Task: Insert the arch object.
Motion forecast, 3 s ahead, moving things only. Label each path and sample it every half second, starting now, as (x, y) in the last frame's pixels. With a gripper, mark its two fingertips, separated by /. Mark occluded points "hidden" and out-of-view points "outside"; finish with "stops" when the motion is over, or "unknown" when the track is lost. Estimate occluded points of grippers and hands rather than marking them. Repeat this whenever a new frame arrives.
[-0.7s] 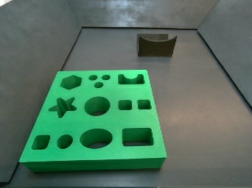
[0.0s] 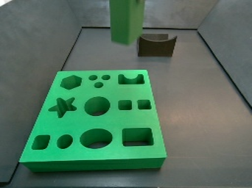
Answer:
green arch peg: (127, 16) (125, 42) (127, 50) (130, 51) (134, 55) (137, 59) (131, 60)
robot gripper: (138, 9)/(120, 5) (135, 41)/(124, 33) (132, 51)/(126, 42) (132, 53)/(129, 44) (135, 58)/(134, 48) (137, 62)/(137, 52) (131, 63)/(131, 53)

